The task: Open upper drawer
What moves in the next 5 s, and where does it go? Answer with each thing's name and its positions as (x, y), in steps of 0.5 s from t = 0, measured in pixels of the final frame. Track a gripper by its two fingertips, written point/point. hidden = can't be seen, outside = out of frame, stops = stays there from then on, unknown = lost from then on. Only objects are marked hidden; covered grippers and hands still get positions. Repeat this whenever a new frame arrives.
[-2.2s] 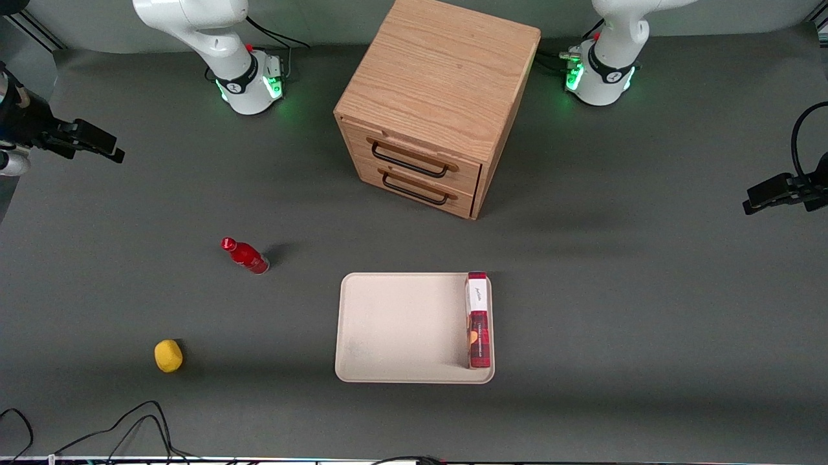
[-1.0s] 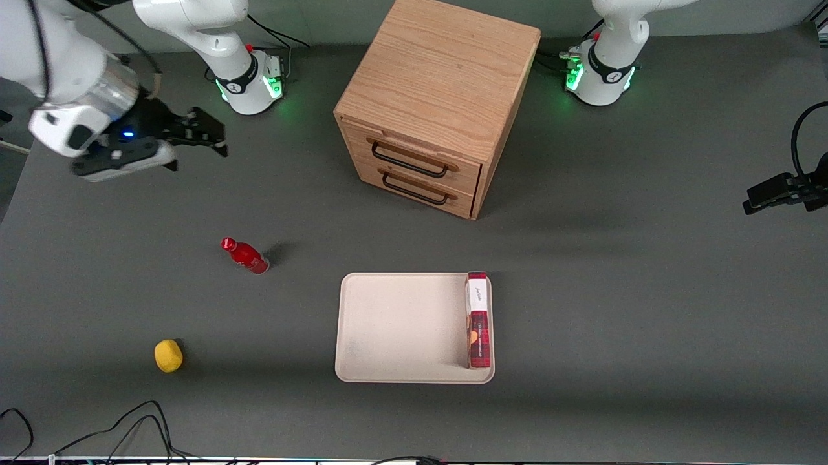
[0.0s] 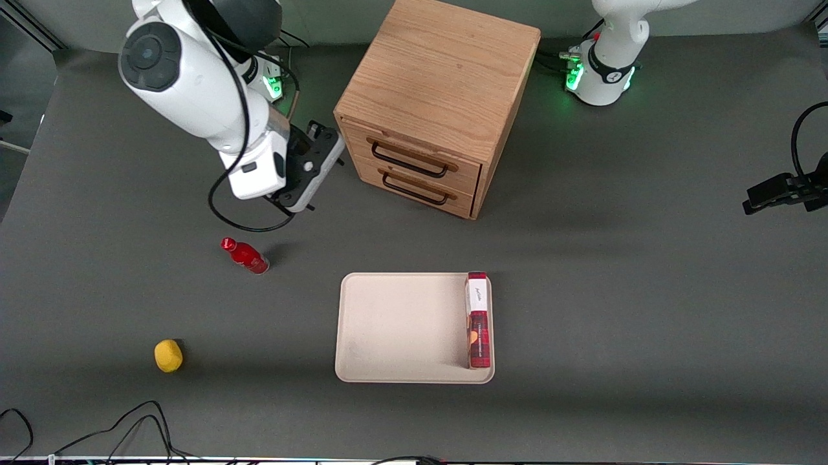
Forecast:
gripper: (313, 206)/(340, 165) (337, 214)/(360, 173) (363, 213)/(383, 172) (378, 212)/(397, 173) (385, 203)/(404, 165) (388, 201)/(406, 164) (392, 200)/(409, 162) (396, 203)/(412, 166) (395, 206)/(411, 170) (391, 213)/(407, 176) (388, 222)/(404, 185)

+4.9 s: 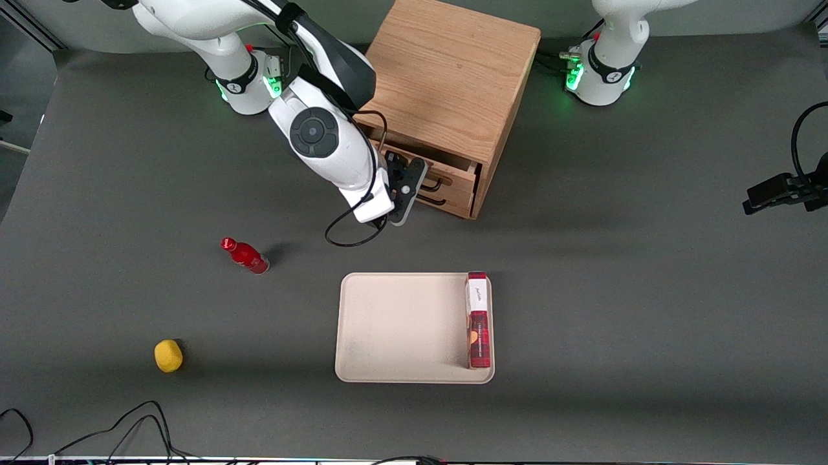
wooden upper drawer with black handle: (423, 129) (419, 141) (414, 150) (411, 157) (408, 164) (405, 171) (401, 180) (398, 189) (396, 192) stops
gripper: (389, 218)/(406, 181) (383, 232)/(400, 194) (377, 244)/(394, 206) (374, 253)/(391, 215) (368, 263)/(385, 224) (367, 270)/(384, 231) (360, 281)/(378, 242) (356, 288)/(375, 249) (353, 292)/(372, 253) stops

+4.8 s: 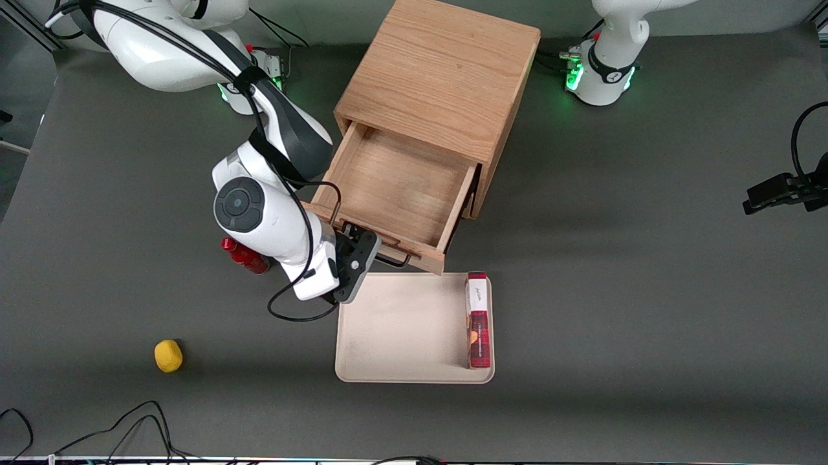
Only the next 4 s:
gripper: (349, 293)/(368, 254) (340, 281)/(359, 241) (324, 269)/(347, 227) (239, 235)/(275, 198) (154, 205)/(202, 186) (80, 185)/(131, 181) (79, 186)/(126, 192) (91, 184)/(138, 189) (83, 176)/(131, 182)

